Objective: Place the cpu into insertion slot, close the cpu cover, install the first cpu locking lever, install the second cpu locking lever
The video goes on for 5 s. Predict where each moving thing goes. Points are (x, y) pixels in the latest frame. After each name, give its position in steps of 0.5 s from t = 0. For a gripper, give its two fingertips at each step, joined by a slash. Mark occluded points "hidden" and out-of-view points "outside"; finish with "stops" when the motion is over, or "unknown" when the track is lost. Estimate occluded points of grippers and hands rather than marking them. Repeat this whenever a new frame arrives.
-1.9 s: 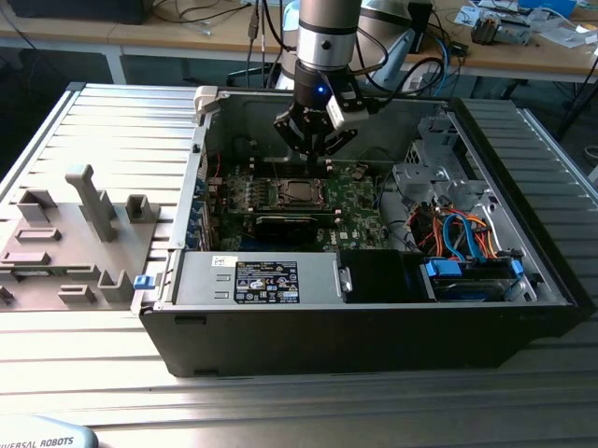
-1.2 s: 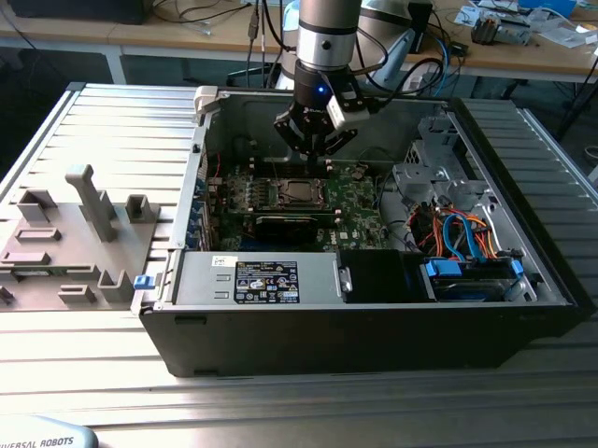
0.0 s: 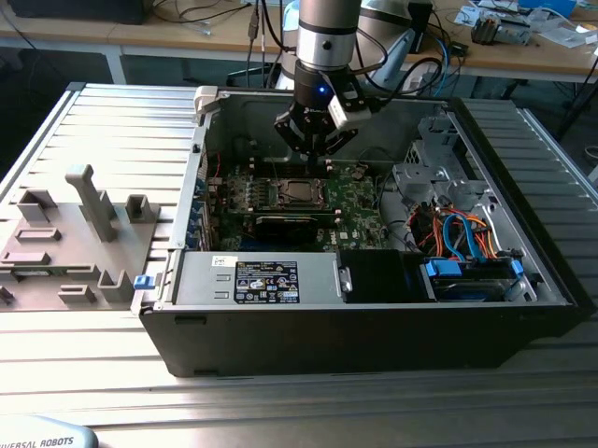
gripper: (312, 172)/(311, 172) (312, 172)/(311, 172) (312, 172)/(311, 172) (311, 169)/(311, 169) (311, 166)/(311, 166) (311, 165)/(311, 165) (309, 165)/(309, 165) (305, 165)/(305, 165) (301, 165)/(300, 165) (297, 165)/(297, 165) (295, 165)/(294, 165)

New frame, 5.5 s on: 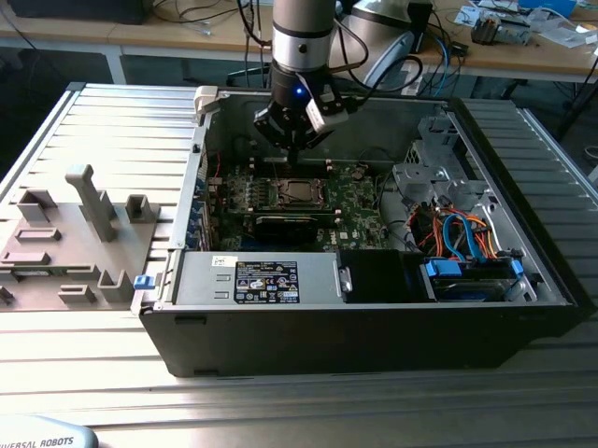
gripper: (293, 165)/(292, 165) (291, 165)/(291, 165) (290, 165)/(290, 165) (289, 165)/(288, 165) (287, 165)/(287, 165) (285, 165)/(285, 165) (284, 165)/(283, 165) (282, 165)/(282, 165) (280, 165)/(280, 165) stops

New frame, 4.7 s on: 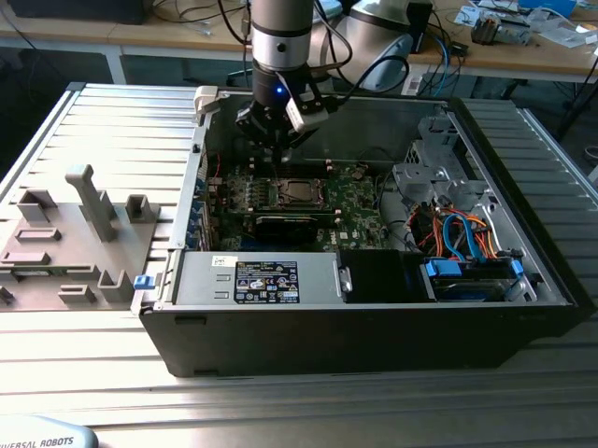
gripper: (278, 165)/(277, 165) (276, 165)/(276, 165) (274, 165)/(274, 165) (272, 165)/(272, 165) (269, 165)/(269, 165) (267, 165)/(266, 165) (265, 165)/(265, 165) (264, 165)/(264, 165) stops

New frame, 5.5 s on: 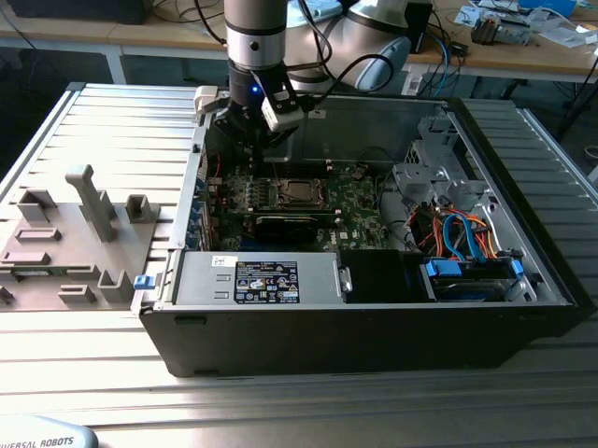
gripper: (259, 164)/(259, 164) (257, 164)/(257, 164) (255, 164)/(255, 164) (255, 162)/(254, 162) (256, 159)/(256, 159) (261, 159)/(260, 159) (270, 156)/(270, 156) (273, 156)/(272, 156) stops

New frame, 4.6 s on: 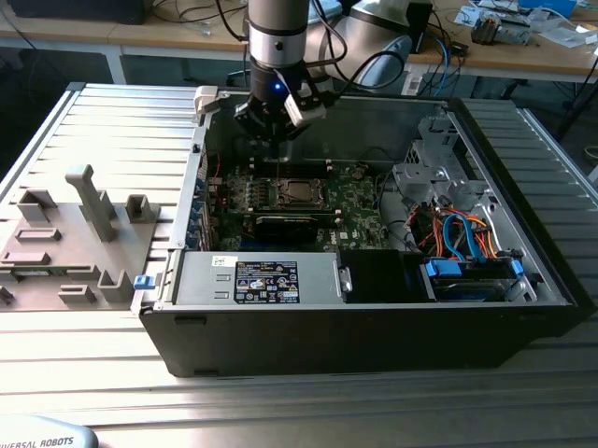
metal CPU locking lever: (278, 172) (280, 171) (284, 171) (293, 172) stops

